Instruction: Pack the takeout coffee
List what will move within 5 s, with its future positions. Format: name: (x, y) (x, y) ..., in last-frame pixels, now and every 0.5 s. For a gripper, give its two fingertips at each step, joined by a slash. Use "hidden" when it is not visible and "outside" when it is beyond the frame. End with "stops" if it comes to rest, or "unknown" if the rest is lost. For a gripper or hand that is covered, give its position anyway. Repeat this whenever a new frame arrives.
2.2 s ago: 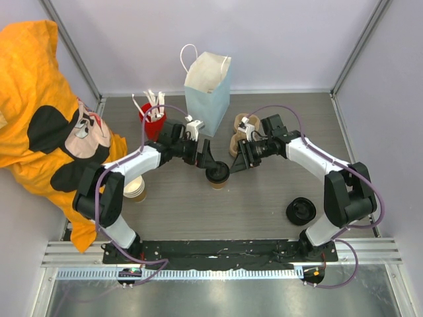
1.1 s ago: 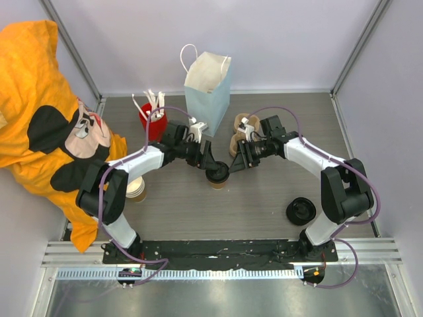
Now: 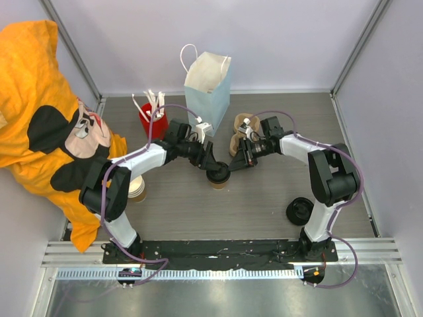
robot's right gripper: (228, 169)/(231, 170) (229, 169)/(230, 169) (228, 169)/(229, 169) (227, 170)/(228, 170) (227, 168)/(230, 168) (234, 172)/(237, 173) (229, 174)/(232, 175) (228, 176)/(230, 177) (227, 177)/(231, 178) (228, 176)/(232, 175) (231, 170)/(235, 169)

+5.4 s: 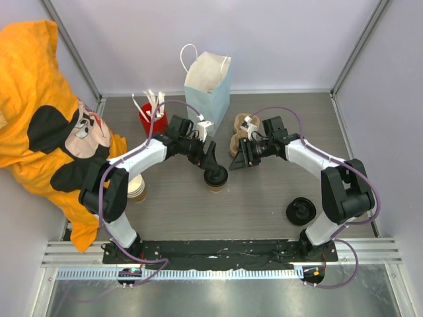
robot's left gripper: (208, 161)/(218, 168) (202, 162)/(212, 173) (191, 181)/(201, 193) (195, 177)/(206, 187) (195, 176)/(207, 185) (195, 176)/(207, 185) (196, 176)/(207, 185) (196, 177)/(208, 185) (196, 177)/(209, 184) (194, 174)/(207, 183) (194, 167)/(207, 177)
robot's right gripper: (230, 168)/(234, 168) (225, 161)/(231, 160) (219, 171)/(226, 168) (217, 174)/(225, 171) (216, 173)/(224, 171) (214, 173)/(223, 171) (212, 174)/(221, 171) (213, 173)/(221, 170) (212, 173)/(220, 170) (213, 173)/(221, 169) (217, 169)/(225, 163)

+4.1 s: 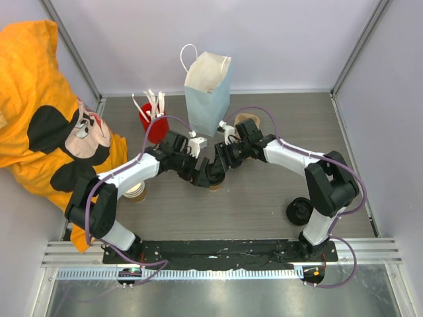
brown coffee cup with black lid: (214, 177) (215, 177) (215, 176) (215, 176) (215, 176) (215, 176) (215, 176) (215, 176) (214, 174) (213, 168) (222, 155)
robot's left gripper: (196, 177)/(208, 184) (194, 170)/(207, 178) (194, 165)/(206, 176) (164, 137)/(179, 146) (150, 130)/(167, 140) (137, 131)/(155, 138) (137, 133)/(155, 139) (136, 132)/(154, 138) (137, 133)/(154, 138) (137, 133)/(154, 138) (135, 125)/(153, 128)
robot's right gripper: (212, 173)/(220, 170) (213, 172)/(222, 168) (219, 161)/(227, 154) (223, 149)/(226, 138) (218, 165)/(215, 154) (215, 169)/(213, 161) (213, 168)/(211, 162) (213, 167)/(212, 165) (214, 164)/(214, 163) (214, 159)/(214, 158) (219, 146)/(219, 145)

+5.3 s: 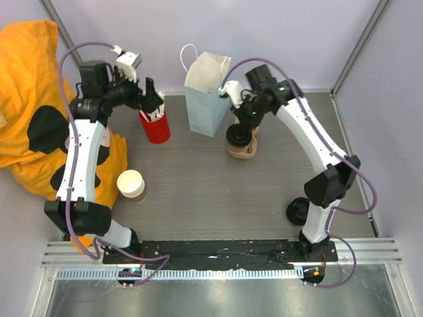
brown coffee cup with black lid: (239, 138) (280, 126) (285, 125) (288, 125) (287, 124) (288, 119) (288, 110) (285, 98) (267, 86) (229, 83) (209, 96)
light blue paper bag: (208, 94) (208, 94) (208, 94) (208, 94) (208, 94) (202, 103) (196, 118) (198, 132) (201, 138) stops
robot's left gripper: (143, 92)/(163, 101) (194, 79)/(212, 93) (208, 81)/(221, 96) (208, 85)/(218, 97) (211, 93)/(214, 96) (209, 101)/(211, 103) (209, 110)/(211, 112) (210, 138)/(211, 140) (204, 144)/(209, 153) (181, 109)/(197, 132) (155, 94)/(178, 110)
robot's right gripper: (243, 127)/(244, 126) (289, 116)/(290, 115) (297, 118)/(298, 117) (300, 116)/(301, 116) (299, 116)/(300, 116) (301, 112)/(302, 111) (302, 104)/(303, 103) (302, 92)/(303, 92) (278, 82)/(279, 81) (258, 62)/(259, 61) (215, 87)/(215, 86)

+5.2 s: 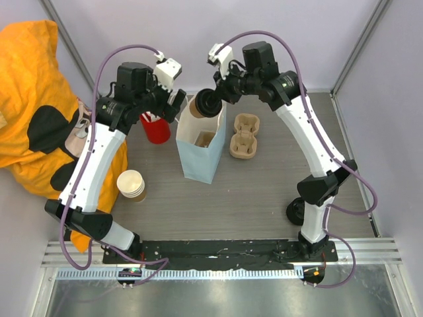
brown coffee cup with black lid: (206, 104) (202, 114) (200, 115) (199, 113) (203, 96) (214, 86) (225, 80) (231, 80) (231, 81) (230, 83) (230, 87)
light blue paper bag: (201, 138) (201, 138) (201, 138) (201, 138) (201, 138) (201, 138) (201, 138) (203, 141) (204, 149) stops
robot's left gripper: (159, 94)/(180, 109) (161, 99)/(181, 112) (163, 100)/(180, 111) (166, 101)/(179, 109) (171, 105)/(186, 125) (190, 128)/(189, 155) (200, 137)/(196, 152) (205, 151)/(204, 156) (202, 164)/(202, 164) (199, 158)/(195, 172) (200, 165)/(200, 167)
robot's right gripper: (214, 94)/(215, 93) (208, 116)/(208, 115) (207, 113)/(207, 112) (203, 106)/(203, 105) (207, 88)/(208, 87) (222, 76)/(223, 75) (237, 71)/(238, 70) (245, 71)/(245, 70) (243, 72)/(244, 71) (242, 73)/(243, 72) (242, 77)/(243, 76)

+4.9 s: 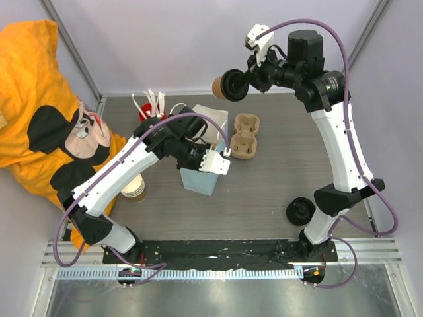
brown coffee cup with black lid: (230, 86) (227, 91) (220, 108) (211, 129) (200, 145) (198, 154) (199, 162) stops
light blue paper bag: (204, 149) (203, 156) (202, 160) (201, 163) stops
robot's left gripper: (201, 164)/(199, 168) (199, 168)/(198, 169) (197, 166)/(192, 181) (185, 132)/(185, 163) (170, 115)/(181, 145) (160, 104)/(179, 128) (158, 104)/(178, 128) (144, 110)/(166, 134) (144, 110)/(166, 130) (150, 112)/(169, 131) (158, 115)/(172, 129)
robot's right gripper: (242, 76)/(243, 75) (241, 79)/(242, 78) (225, 99)/(225, 98) (216, 119)/(216, 118) (201, 133)/(202, 132) (200, 146)/(200, 145) (201, 152)/(201, 151) stops

